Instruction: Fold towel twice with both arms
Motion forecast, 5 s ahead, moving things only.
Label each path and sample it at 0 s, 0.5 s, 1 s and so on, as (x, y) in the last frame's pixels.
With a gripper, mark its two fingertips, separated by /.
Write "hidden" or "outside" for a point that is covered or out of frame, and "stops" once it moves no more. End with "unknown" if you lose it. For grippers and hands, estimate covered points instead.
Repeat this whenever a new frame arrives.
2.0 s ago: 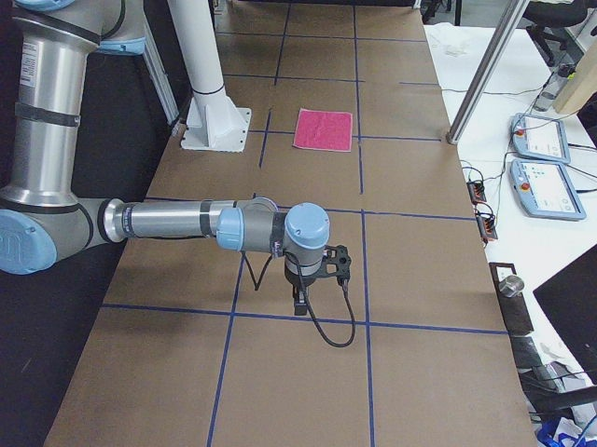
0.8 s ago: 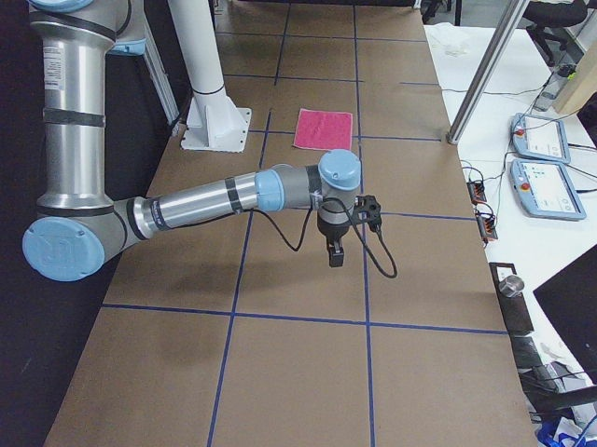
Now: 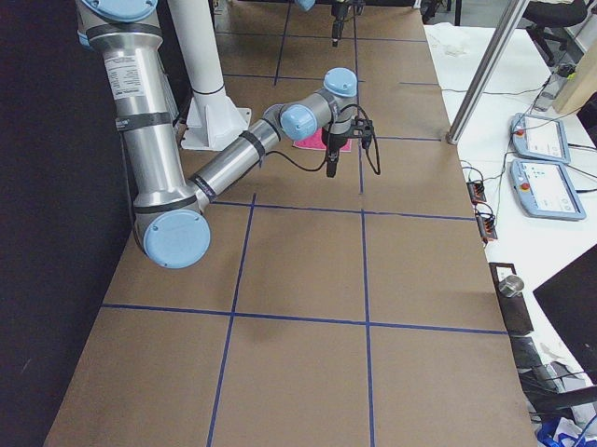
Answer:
robot's left gripper: (338, 41)/(335, 48) (320, 72)/(319, 81) (308, 91)/(310, 101) (307, 104)/(309, 112) (305, 108)/(306, 114) stops
robot's right gripper: (333, 154)/(330, 176) (320, 131)/(315, 149) (308, 129)/(303, 146) (307, 129)/(302, 146) (307, 129)/(302, 146) (306, 129)/(301, 146) (304, 131)/(298, 147) (301, 130)/(292, 145) (300, 138)/(291, 148) (296, 143)/(289, 150) (296, 143)/(292, 146)

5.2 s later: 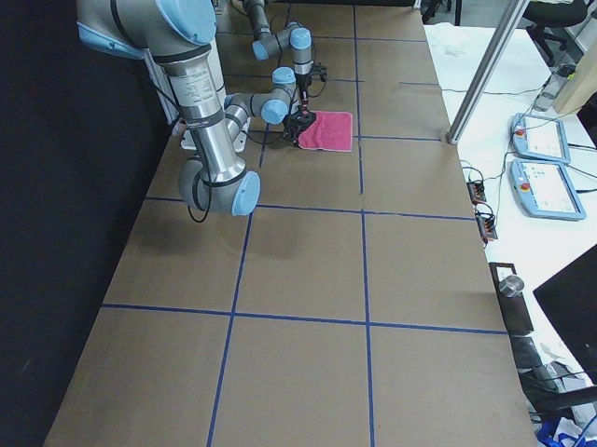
pink and grey towel: (325, 130) (320, 129) (315, 127) (313, 127) (314, 129) (316, 131) stops
robot's left gripper: (304, 111)/(304, 111) (304, 110)/(304, 110) (298, 101)/(298, 101) (294, 94)/(294, 94) (304, 103)/(304, 103) (316, 105)/(316, 106) (323, 105)/(323, 105) (335, 98)/(337, 105) (329, 93)/(333, 103) (318, 98)/(321, 106) (310, 106)/(313, 112)
robot's right gripper: (296, 144)/(296, 145) (301, 143)/(301, 143) (296, 129)/(296, 129) (289, 128)/(289, 128) (298, 136)/(298, 136) (314, 137)/(313, 137) (324, 140)/(324, 141) (339, 139)/(333, 147) (343, 133)/(335, 148) (340, 142)/(337, 160) (339, 147)/(336, 165)

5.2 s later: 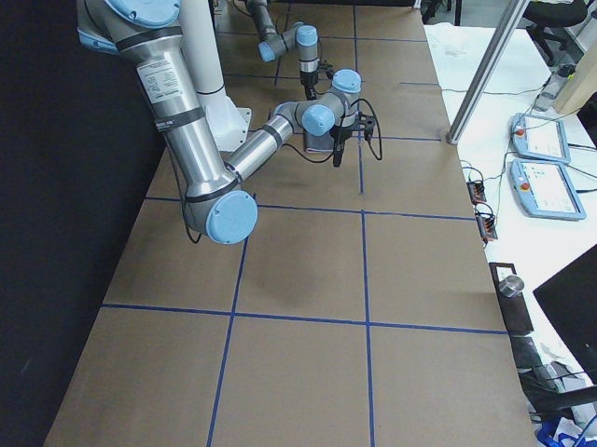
pink and grey towel: (320, 132) (320, 132) (320, 132) (320, 133) (320, 134) (321, 137) (323, 142) stops
robot's left gripper: (310, 108)/(312, 113) (308, 110)/(310, 114) (307, 112)/(308, 114) (308, 113)/(308, 113) (310, 117)/(310, 117) (320, 135)/(320, 135) (323, 143)/(323, 144) (324, 140)/(327, 147) (333, 111)/(336, 124) (347, 62)/(343, 73) (350, 18)/(343, 26)
robot's right gripper: (339, 147)/(336, 166) (339, 148)/(336, 167) (338, 150)/(336, 169) (338, 151)/(335, 169) (336, 154)/(334, 173) (335, 161)/(334, 180) (335, 163)/(335, 182) (335, 163)/(335, 182) (337, 166)/(338, 186) (337, 210)/(344, 234) (312, 263)/(322, 292)

